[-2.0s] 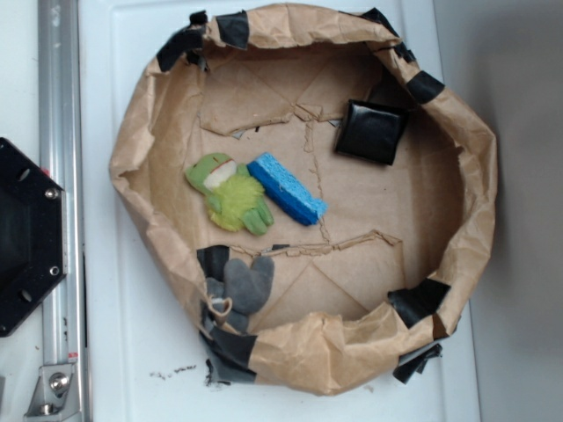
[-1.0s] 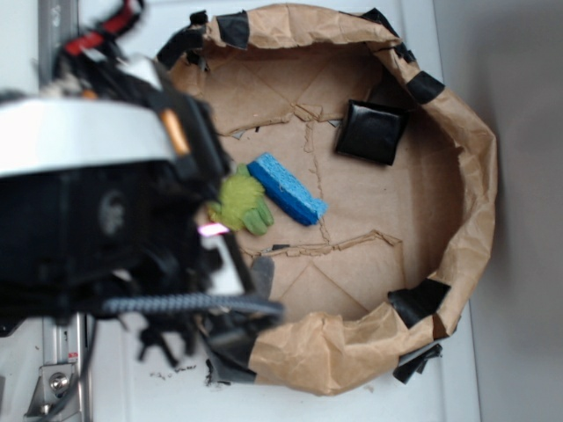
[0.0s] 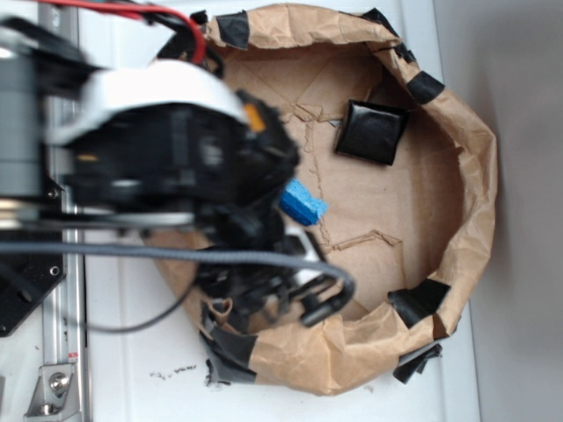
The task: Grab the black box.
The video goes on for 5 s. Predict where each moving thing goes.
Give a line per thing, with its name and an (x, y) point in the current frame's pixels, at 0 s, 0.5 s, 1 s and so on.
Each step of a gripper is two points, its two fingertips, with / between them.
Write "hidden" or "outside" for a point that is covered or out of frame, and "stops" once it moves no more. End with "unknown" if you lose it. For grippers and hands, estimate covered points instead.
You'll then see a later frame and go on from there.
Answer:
robot gripper: (281, 158)/(285, 233) (324, 132)/(327, 202) (374, 113)/(376, 179) (386, 108)/(389, 173) (389, 107)/(391, 172) (384, 109)/(388, 174) (375, 105)/(379, 168) (369, 107)/(372, 166) (382, 104)/(384, 162) (379, 105)/(380, 160) (353, 109)/(355, 169)

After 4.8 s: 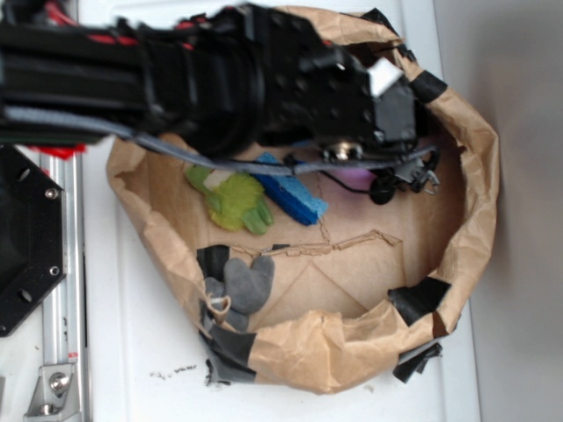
black box: hidden (384, 120) (384, 120) (384, 120) hidden hidden (378, 127) (355, 161) (341, 197) stops
robot gripper: (369, 104)/(371, 160) (339, 112)/(344, 175) (356, 98)/(365, 161) (372, 88)/(384, 149) (385, 89)/(396, 148) (395, 88)/(402, 146) (376, 90)/(380, 148) (351, 128)/(351, 187) (350, 145)/(347, 204) (352, 141)/(350, 204) (361, 149)/(361, 213)

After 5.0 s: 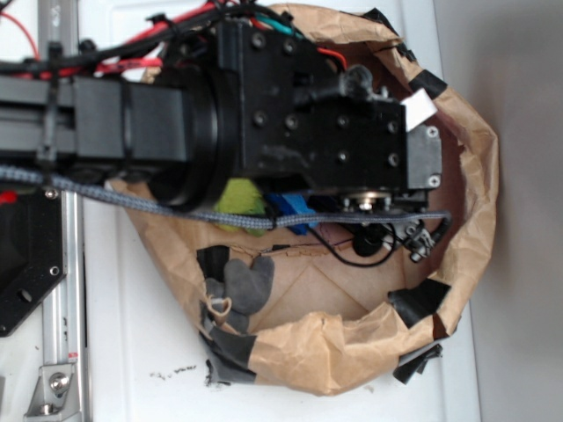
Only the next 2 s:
black box: (341, 197) (346, 198) (352, 198) (350, 194) (338, 176)
robot gripper: (361, 149)/(361, 213) (361, 154)/(360, 214) (361, 158)/(359, 216) (357, 160)/(355, 216) (346, 148)/(342, 203)

